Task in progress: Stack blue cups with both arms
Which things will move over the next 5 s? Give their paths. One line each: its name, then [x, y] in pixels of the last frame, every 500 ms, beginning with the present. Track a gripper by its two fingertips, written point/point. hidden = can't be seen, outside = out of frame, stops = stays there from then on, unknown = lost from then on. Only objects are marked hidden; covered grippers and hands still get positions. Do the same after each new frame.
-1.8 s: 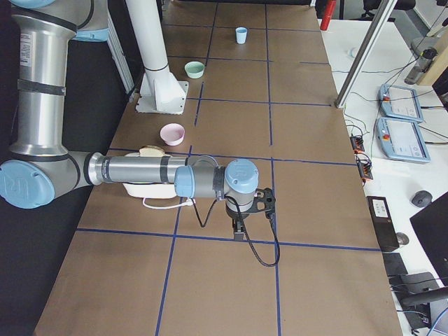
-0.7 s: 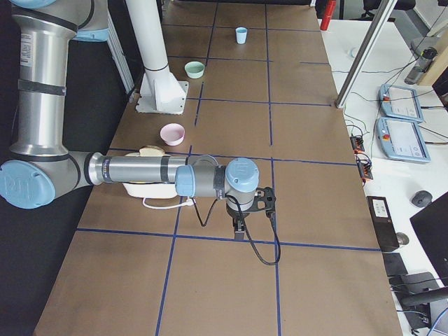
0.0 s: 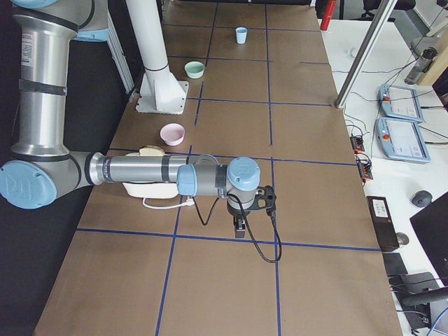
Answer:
light blue cup: [241, 35] [241, 35] [241, 35] [241, 35] [241, 35] [245, 37] [248, 49] [248, 73] [246, 81] [244, 90] [243, 94]
robot's left gripper: [249, 4]/[247, 9] [245, 19]/[244, 25] [241, 27]/[240, 33] [238, 30]/[238, 36] [238, 35]/[238, 35] [239, 35]/[239, 36] [251, 43]/[251, 44] [247, 70]/[247, 70] [243, 88]/[243, 89] [241, 89]/[240, 92] [245, 72]/[243, 80]

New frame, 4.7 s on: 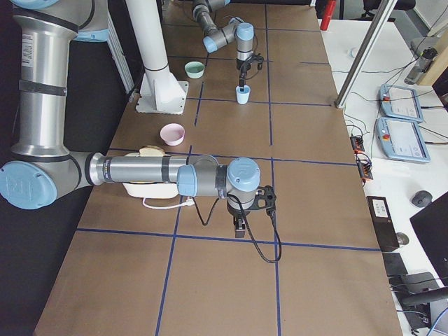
light blue cup: hidden hidden hidden hidden [237, 188] [237, 188] [237, 188] [237, 189] [237, 189] [241, 164] [248, 127]
robot's left gripper: [242, 85]/[240, 91] [248, 60]/[245, 68] [259, 26]/[254, 33] outside/[250, 5] outside/[238, 1] stops
robot's right gripper: [237, 208]/[238, 232] [238, 206]/[241, 230] [239, 202]/[243, 226] [242, 197]/[245, 220] [244, 188]/[246, 211] [244, 183]/[245, 203] [241, 185]/[242, 205] [236, 189]/[237, 207] [236, 195]/[237, 200] [243, 184]/[243, 185] [254, 136]/[254, 136]

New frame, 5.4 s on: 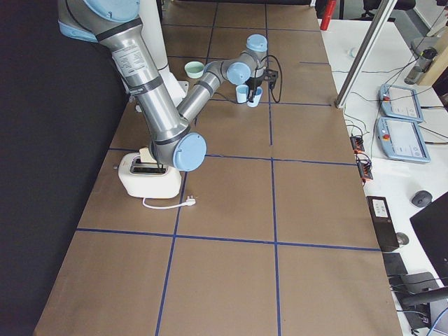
light blue cup: [254, 97] [245, 81] [244, 81] [243, 83] [242, 86] [243, 91] hidden [243, 91] stops
robot's right gripper: [251, 102]/[251, 102] [242, 84]/[242, 85] [242, 84]/[241, 84] [241, 87]/[240, 87] [240, 87]/[239, 89] [243, 82]/[239, 92] [260, 101]/[258, 114] [266, 146]/[270, 163] [246, 195]/[253, 217] [223, 218]/[227, 243] [220, 220]/[224, 245]

